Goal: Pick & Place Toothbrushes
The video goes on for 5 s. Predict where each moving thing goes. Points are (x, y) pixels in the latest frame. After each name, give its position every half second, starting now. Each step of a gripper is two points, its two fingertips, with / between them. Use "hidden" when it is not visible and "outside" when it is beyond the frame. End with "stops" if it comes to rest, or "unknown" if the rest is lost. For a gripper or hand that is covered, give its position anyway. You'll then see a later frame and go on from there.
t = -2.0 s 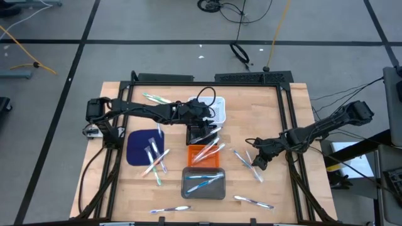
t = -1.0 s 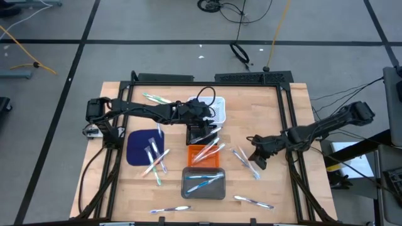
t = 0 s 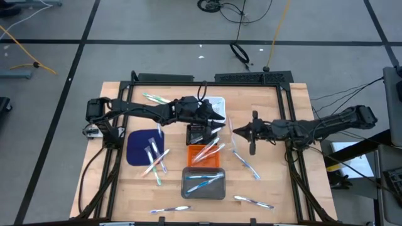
pink wrapped toothbrush: (232, 134) (230, 127) (227, 126) (227, 126) (223, 128) (217, 135) (210, 144) (208, 148) stops
robot's left gripper: (224, 119)/(225, 125) (227, 120)/(228, 127) (228, 120)/(229, 128) (228, 121)/(228, 122) (227, 124)/(227, 124) (219, 135)/(219, 135) (211, 149)/(211, 149) (208, 151)/(208, 151) (207, 150)/(208, 152) (207, 146)/(208, 153) (208, 145)/(210, 154)
robot's right gripper: (233, 131)/(233, 131) (231, 127)/(231, 127) (228, 125)/(228, 125) (227, 126)/(227, 126) (227, 129)/(228, 125) (228, 132)/(229, 124) (228, 132)/(229, 125) (228, 132)/(229, 125) (228, 132)/(229, 125) (229, 134)/(231, 128) (235, 147)/(236, 142)

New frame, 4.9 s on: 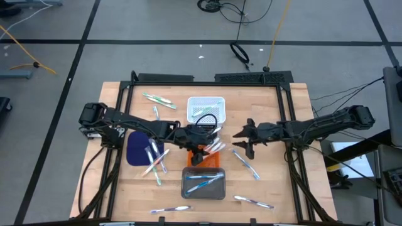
blue wrapped toothbrush: (246, 164) (246, 164) (246, 164) (246, 164) (246, 162) (247, 160) (246, 154) (244, 146) (246, 138) (239, 132) (231, 131)
robot's left gripper: (207, 145)/(209, 154) (209, 144)/(210, 153) (209, 144)/(210, 153) (209, 144)/(210, 153) (209, 144)/(210, 153) (209, 144)/(210, 153) (210, 143)/(212, 152) (217, 142)/(218, 151) (226, 136)/(226, 147) (228, 128)/(229, 139) (229, 128)/(229, 139)
robot's right gripper: (233, 144)/(234, 138) (242, 157)/(244, 152) (243, 159)/(245, 155) (240, 162)/(241, 157) (240, 163)/(241, 160) (240, 160)/(240, 160) (240, 152)/(240, 151) (240, 143)/(240, 143) (244, 135)/(244, 135) (236, 129)/(236, 129) (226, 128)/(226, 127)

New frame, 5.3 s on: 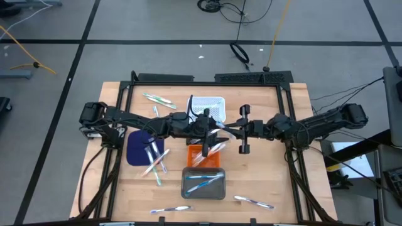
blue wrapped toothbrush: (226, 131) (224, 132) (222, 133) (210, 151) (203, 164) (200, 172) (201, 175) (205, 178) (206, 180) stops
robot's left gripper: (229, 128)/(229, 139) (229, 132)/(229, 133) (226, 135)/(226, 135) (210, 153)/(210, 153) (202, 167)/(202, 167) (200, 175)/(200, 175) (196, 178)/(196, 178) (199, 182)/(199, 182) (200, 180)/(200, 184) (203, 173)/(204, 181) (203, 173)/(204, 181)
robot's right gripper: (223, 127)/(223, 126) (223, 127)/(223, 126) (222, 129)/(222, 125) (225, 130)/(225, 125) (224, 133)/(224, 129) (226, 140)/(226, 137) (228, 150)/(228, 147) (234, 162)/(233, 159) (243, 174)/(243, 172) (246, 187)/(245, 185) (246, 200)/(245, 197)

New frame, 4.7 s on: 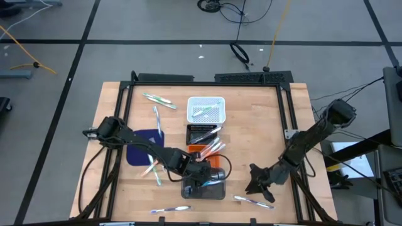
navy and white wrapped toothbrush: (254, 202) (254, 202) (254, 202) (254, 203) (254, 205) (254, 205) (253, 207) (252, 206) (249, 197) (244, 188) (241, 190)
robot's left gripper: (203, 173)/(204, 181) (203, 173)/(204, 181) (203, 173)/(204, 181) (203, 173)/(204, 181) (203, 173)/(204, 181) (203, 173)/(204, 181) (203, 173)/(204, 181) (203, 174)/(204, 181) (205, 174)/(205, 182) (215, 177)/(215, 185) (235, 173)/(235, 182)
robot's right gripper: (247, 194)/(246, 192) (246, 202)/(245, 199) (247, 201)/(247, 198) (247, 202)/(247, 199) (248, 204)/(248, 201) (248, 204)/(248, 202) (247, 210)/(247, 208) (247, 210)/(247, 210) (245, 198)/(245, 198) (239, 185)/(239, 185) (238, 191)/(238, 191)

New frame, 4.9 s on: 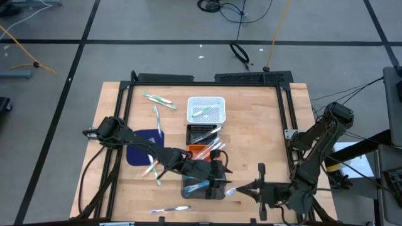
navy and white wrapped toothbrush: (241, 189) (243, 193) (239, 190) (235, 186) (231, 182) (220, 159) (210, 136) (206, 130) stops
robot's left gripper: (232, 173)/(231, 182) (241, 178)/(240, 188) (242, 182)/(240, 192) (242, 185)/(241, 190) (241, 186)/(241, 186) (223, 159)/(223, 159) (206, 130)/(206, 130) (200, 124)/(200, 124) (197, 128)/(197, 128) (201, 126)/(203, 128) (200, 125)/(202, 128)
robot's right gripper: (237, 189)/(237, 189) (241, 194)/(241, 194) (234, 184)/(234, 184) (235, 183)/(235, 183) (236, 184)/(236, 183) (239, 183)/(241, 174) stops

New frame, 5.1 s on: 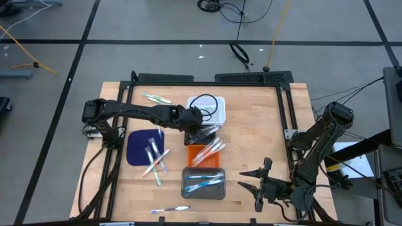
light blue wrapped toothbrush: (158, 122) (158, 122) (158, 122) (158, 122) (158, 122) (159, 122) (161, 120) (170, 128) (187, 136) (196, 146) (200, 151)
robot's left gripper: (197, 125)/(200, 128) (168, 119)/(172, 122) (157, 122)/(161, 124) (155, 124)/(159, 126) (157, 124)/(161, 125) (157, 127)/(160, 128) (162, 123)/(162, 123) (172, 122)/(173, 123) (186, 141)/(186, 141) (194, 154)/(194, 154) (198, 158)/(198, 158)
robot's right gripper: (238, 181)/(240, 174) (238, 182)/(240, 174) (238, 182)/(240, 174) (238, 182)/(240, 174) (234, 175)/(236, 168) (229, 180)/(230, 172) (229, 180)/(230, 172) (225, 178)/(226, 170) (214, 170)/(215, 162) (208, 162)/(208, 154) (200, 156)/(200, 149)

